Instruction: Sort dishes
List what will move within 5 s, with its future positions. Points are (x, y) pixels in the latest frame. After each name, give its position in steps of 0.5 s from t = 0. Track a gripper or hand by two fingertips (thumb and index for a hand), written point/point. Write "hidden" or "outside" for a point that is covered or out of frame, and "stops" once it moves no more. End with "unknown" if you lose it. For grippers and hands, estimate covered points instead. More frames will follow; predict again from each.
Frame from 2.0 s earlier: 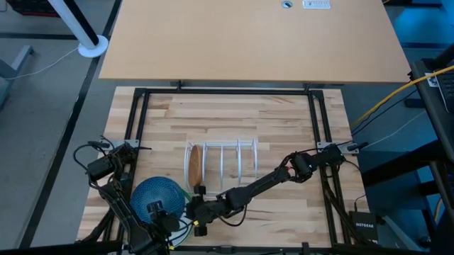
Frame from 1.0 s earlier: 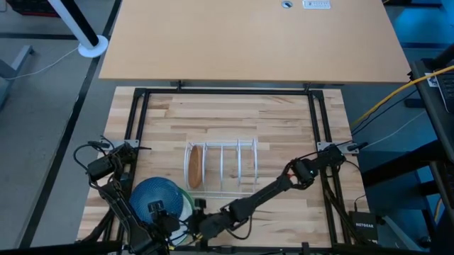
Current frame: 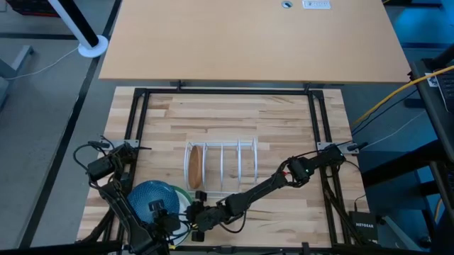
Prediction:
blue patterned plate: (153, 206) (155, 208) (154, 210) (154, 213) (154, 215) stops
robot's left gripper: (170, 215)/(171, 222) (173, 213)/(175, 220) (174, 212)/(176, 219) (174, 211)/(176, 218) (149, 219)/(152, 226) (137, 206)/(140, 209) (138, 188)/(140, 190) (134, 193)/(139, 199) (135, 192)/(141, 199) (136, 196)/(141, 201) (139, 198)/(144, 203)

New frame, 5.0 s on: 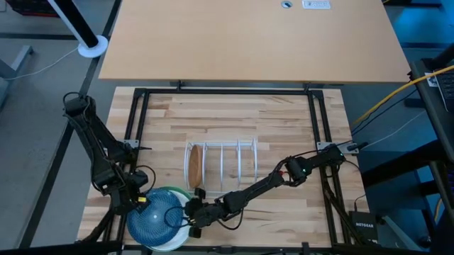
robot's right gripper: (182, 217)/(184, 209) (182, 216)/(184, 208) (182, 216)/(184, 208) (181, 216)/(183, 208) (180, 216)/(182, 208) (178, 213)/(180, 205) (179, 231)/(179, 222) (184, 235)/(183, 226) (185, 237)/(184, 233) (184, 228)/(184, 228) (184, 225)/(184, 225)

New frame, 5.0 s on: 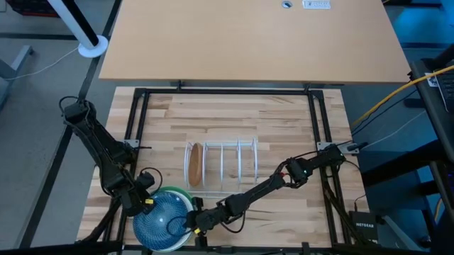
blue patterned plate: (160, 220) (160, 222) (160, 225) (160, 225) (160, 225) (160, 225) (160, 225) (160, 223) (165, 226) stops
robot's left gripper: (147, 201)/(147, 201) (146, 203)/(148, 205) (133, 209)/(137, 212) (130, 225)/(134, 228) (124, 234)/(128, 237) (124, 232)/(128, 235) (131, 222)/(135, 225) (133, 217)/(137, 219) (142, 222)/(146, 225) (143, 223)/(147, 226) (147, 221)/(150, 224)

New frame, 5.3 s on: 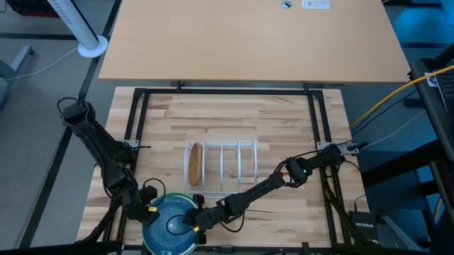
blue patterned plate: (170, 227) (170, 227) (170, 227) (172, 226) (175, 224) (174, 221) (172, 217) stops
grey wire dishwasher basket: hidden hidden hidden hidden hidden hidden hidden (217, 2) (217, 15) (221, 22) (225, 27)
hand on the left: outside outside outside outside outside outside outside (54, 1)/(50, 4) (53, 6)/(54, 14) (54, 8)/(55, 18) (53, 11)/(53, 22)
robot's left gripper: (149, 220)/(153, 222) (149, 218)/(153, 221) (151, 216)/(152, 216) (151, 215)/(152, 215) (153, 213)/(154, 213) (154, 210)/(154, 210) (153, 206)/(153, 206) (153, 200)/(153, 200) stops
robot's right gripper: (184, 220)/(184, 220) (184, 220)/(184, 220) (183, 220)/(183, 220) (180, 222)/(180, 222) (178, 222)/(178, 222) (177, 217)/(177, 217) (176, 216)/(176, 216) (178, 198)/(178, 198) (175, 198)/(176, 192) (176, 196)/(177, 188) (179, 197)/(180, 190)

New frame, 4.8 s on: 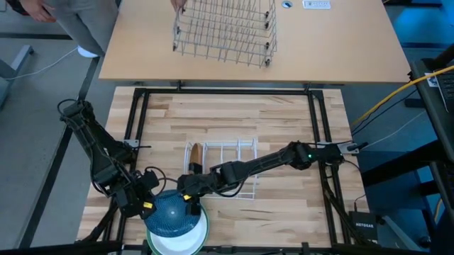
blue patterned plate: (172, 213) (173, 214) (172, 215) (171, 217) (169, 219) (167, 217) (165, 215) (165, 215) (166, 214) (171, 210) (187, 182)
hand on the left: (55, 9)/(54, 21) (50, 13)/(51, 24) (40, 16)/(39, 26) (12, 28)/(12, 34) outside outside outside outside outside outside outside
hand on the right: (176, 11)/(182, 9) (175, 21)/(181, 18) (172, 21)/(182, 16) (48, 42)/(57, 46) (20, 74)/(30, 78) (21, 51)/(31, 57) (21, 38)/(32, 44) outside outside outside outside
robot's left gripper: (155, 200)/(155, 200) (157, 200)/(157, 200) (160, 198)/(160, 198) (159, 199)/(159, 199) (160, 201)/(161, 205) (160, 200)/(161, 206) (161, 203)/(161, 204) (161, 203)/(161, 205) (161, 204)/(161, 205) (164, 196)/(164, 197) (176, 169)/(176, 170)
robot's right gripper: (179, 197)/(180, 189) (180, 200)/(180, 193) (182, 207)/(183, 200) (181, 205)/(181, 203) (178, 206)/(179, 205) (175, 205)/(175, 204) (174, 203)/(174, 202) (173, 207)/(173, 201) (172, 209)/(172, 200) (177, 189)/(175, 178) (197, 171)/(195, 159)

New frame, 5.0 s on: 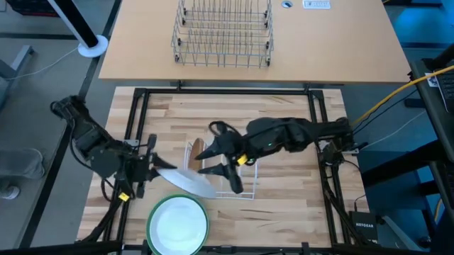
blue patterned plate: (187, 182) (199, 159) (193, 156) (198, 157) (204, 159) (208, 162) (212, 165) (215, 169) stops
hand on the left: outside outside outside outside outside outside outside outside (104, 21)/(117, 21) (177, 27)/(181, 21) (174, 8)/(178, 2)
robot's left gripper: (176, 169)/(176, 170) (190, 150)/(190, 151) (189, 148)/(188, 149) (198, 148)/(197, 148) (203, 153)/(202, 153) (210, 154)/(208, 155) (213, 150)/(211, 152) (219, 149)/(217, 150) (218, 152)/(215, 153) (200, 147)/(199, 150) (171, 171)/(171, 175)
robot's right gripper: (197, 171)/(195, 159) (208, 162)/(206, 149) (215, 158)/(212, 145) (215, 140)/(219, 130) (223, 145)/(229, 137) (227, 146)/(233, 140) (227, 146)/(233, 140) (228, 146)/(233, 140) (228, 146)/(233, 139) (226, 145)/(231, 138) (222, 146)/(226, 138)

